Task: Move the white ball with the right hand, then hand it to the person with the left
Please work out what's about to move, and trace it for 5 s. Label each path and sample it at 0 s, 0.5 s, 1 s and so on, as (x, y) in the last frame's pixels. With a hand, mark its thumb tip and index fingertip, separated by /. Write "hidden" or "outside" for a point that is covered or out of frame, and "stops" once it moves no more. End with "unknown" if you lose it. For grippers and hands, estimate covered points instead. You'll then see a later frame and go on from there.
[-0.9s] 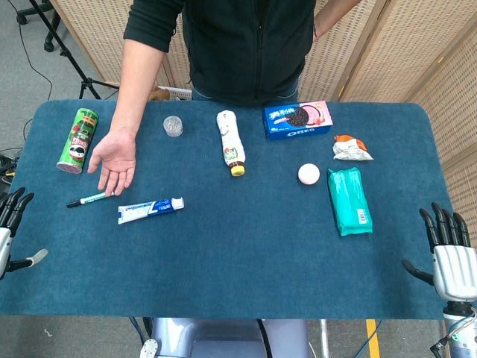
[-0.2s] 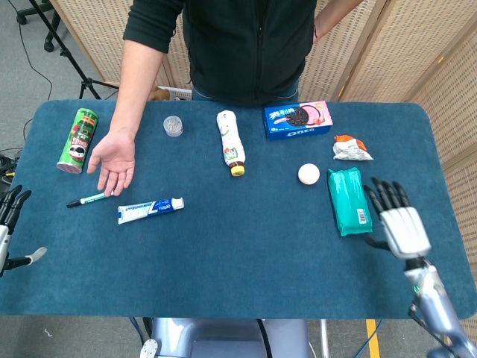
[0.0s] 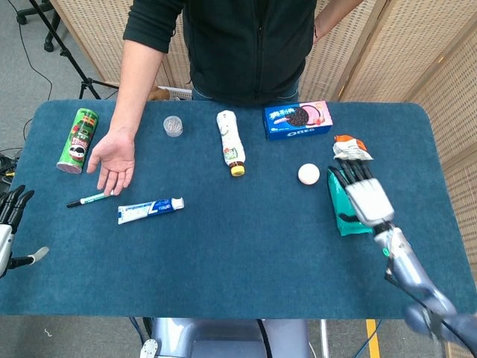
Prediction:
white ball: (309, 174) (309, 174) (309, 174) (304, 173) (279, 198) (224, 239) (186, 252) hidden (185, 250) stops
left robot hand: (48, 248)/(34, 191) (46, 246)/(30, 190) (47, 246)/(30, 189) (48, 245)/(32, 189) (50, 247)/(34, 190) (46, 250)/(28, 192) (41, 249)/(22, 190) (41, 249)/(23, 189) (44, 250)/(27, 191) (61, 256)/(53, 197) (100, 268)/(111, 215)
right robot hand: (340, 216)/(329, 167) (316, 198)/(304, 154) (310, 190)/(301, 157) (306, 188)/(298, 159) (282, 212)/(271, 186) (230, 249)/(214, 228) (191, 262)/(171, 246) (185, 261)/(164, 242) (191, 257)/(169, 233) (264, 223)/(235, 187) (371, 239)/(378, 189)

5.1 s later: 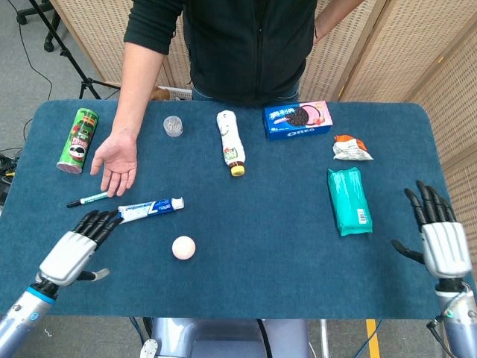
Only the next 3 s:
white ball: (183, 248) (183, 248) (183, 248) (180, 252) (169, 233) (113, 183) (110, 174)
left robot hand: (108, 271)/(122, 219) (158, 268)/(186, 225) (172, 266)/(194, 232) (174, 264)/(189, 239) (165, 245)/(178, 219) (115, 198)/(118, 168) (109, 183)/(96, 132)
right robot hand: (392, 242)/(406, 189) (405, 253)/(433, 201) (406, 251)/(434, 199) (402, 253)/(428, 200) (402, 254)/(427, 201) stops

